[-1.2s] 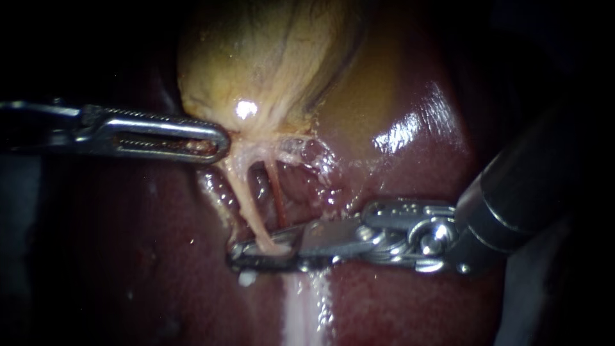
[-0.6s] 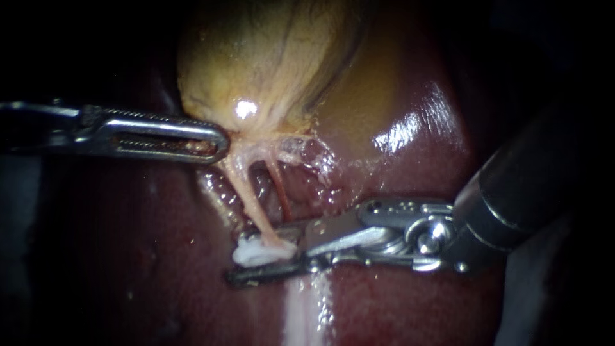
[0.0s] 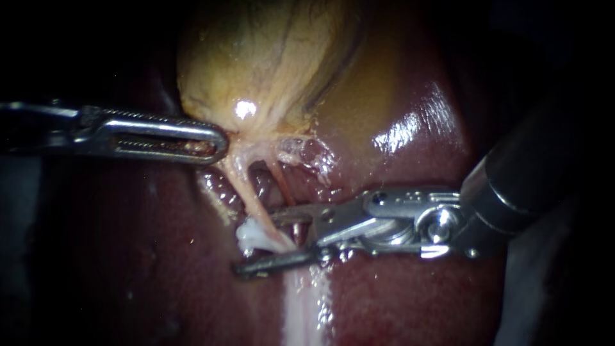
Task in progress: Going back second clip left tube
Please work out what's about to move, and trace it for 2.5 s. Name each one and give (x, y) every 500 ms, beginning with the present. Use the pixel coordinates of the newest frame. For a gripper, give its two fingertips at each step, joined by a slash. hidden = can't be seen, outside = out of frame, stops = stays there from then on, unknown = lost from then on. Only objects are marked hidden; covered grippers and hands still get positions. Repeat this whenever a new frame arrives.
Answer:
white surgical clip: (263, 239) (263, 245) (262, 247) (262, 247) (265, 248) (274, 253)
left gripper: (228, 141)/(226, 148) (227, 141)/(225, 148) (227, 141)/(225, 148) (227, 141)/(225, 148) (231, 141)/(229, 147) (269, 141)/(266, 148)
right gripper: (258, 215)/(234, 271) (267, 219)/(248, 274) (295, 210)/(285, 270) (331, 194)/(331, 257) (359, 171)/(362, 235) (365, 166)/(369, 232)

